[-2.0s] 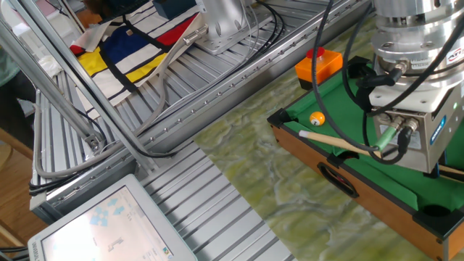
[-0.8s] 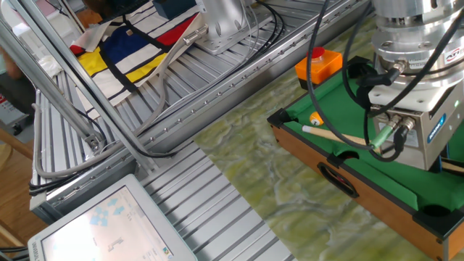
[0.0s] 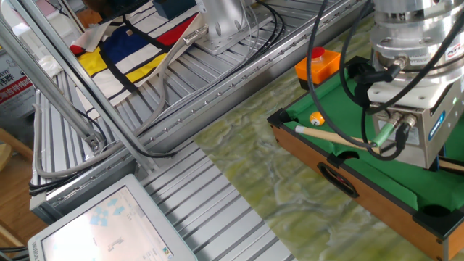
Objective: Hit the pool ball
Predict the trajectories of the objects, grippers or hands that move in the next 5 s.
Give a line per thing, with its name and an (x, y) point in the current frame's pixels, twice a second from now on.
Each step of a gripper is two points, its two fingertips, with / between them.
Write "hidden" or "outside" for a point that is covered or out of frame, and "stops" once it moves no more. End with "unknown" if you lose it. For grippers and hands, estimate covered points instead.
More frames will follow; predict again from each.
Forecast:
wooden cue stick: (401, 153) (407, 148) (411, 142) (414, 136) (415, 132) (416, 133) (417, 132) (420, 128) (422, 124) (423, 120) (424, 119)
robot gripper: (433, 170)/(439, 161) (446, 163)/(452, 154) (450, 156)/(455, 148) (454, 150)/(459, 141) (456, 146)/(461, 137) (457, 146)/(462, 137) (460, 143)/(463, 134) (463, 137)/(463, 128) (463, 132)/(463, 123) (463, 128)/(463, 119) (463, 125)/(463, 117)

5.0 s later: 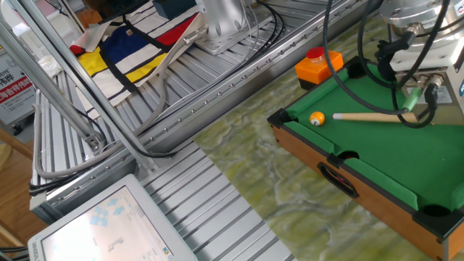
wooden cue stick: (424, 119) (423, 119) (419, 118) (424, 120) (428, 120) (429, 117) (434, 114) (435, 115) (432, 107) (430, 107) (426, 108)
robot gripper: (463, 125)/(463, 117) (463, 125)/(463, 116) (463, 125)/(463, 117) (463, 126)/(463, 117) (463, 125)/(463, 116) (463, 121)/(463, 112) (463, 116)/(463, 107) (463, 115)/(463, 107) (463, 107)/(463, 98) stops

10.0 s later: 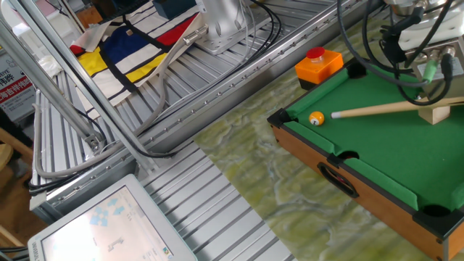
orange pool ball: (316, 118) (316, 118) (315, 118) (314, 118) (310, 118) (303, 118) stops
wooden cue stick: (424, 104) (432, 104) (425, 103) (418, 102) (412, 100) (404, 97) (414, 96) (422, 95) (417, 92) (414, 90) (416, 94)
robot gripper: (463, 102)/(463, 93) (463, 101)/(463, 92) (463, 101)/(463, 92) (463, 101)/(463, 92) (455, 101)/(456, 92) (439, 101)/(441, 92) (452, 97)/(453, 88) (463, 94)/(463, 85) (457, 94)/(459, 86) (453, 95)/(456, 86) (460, 98)/(462, 89)

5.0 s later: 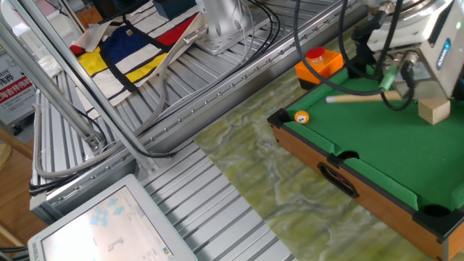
wooden cue stick: (416, 94) (416, 103) (407, 107) (404, 110) (401, 112) (402, 112) (408, 105) (411, 102) (407, 103) stops
robot gripper: (460, 98)/(462, 89) (463, 105)/(463, 96) (445, 110)/(447, 101) (438, 113)/(440, 104) (434, 115)/(436, 105) (433, 114)/(436, 105) (443, 107)/(445, 97) (447, 103)/(450, 94) (443, 104)/(445, 94) stops

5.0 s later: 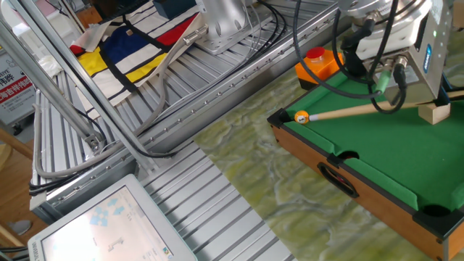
wooden cue stick: (406, 104) (392, 89) (388, 81) (397, 82) (413, 88) (411, 103) (405, 120) (403, 125) (413, 130) (415, 133) (416, 135)
robot gripper: (442, 104)/(444, 95) (416, 91)/(419, 82) (410, 85)/(413, 75) (416, 87)/(420, 78) (425, 95)/(432, 87) (419, 112)/(427, 103) (408, 130)/(418, 120) (408, 135)/(419, 126) (421, 141)/(431, 130) (427, 146)/(438, 136) (434, 151)/(445, 141)

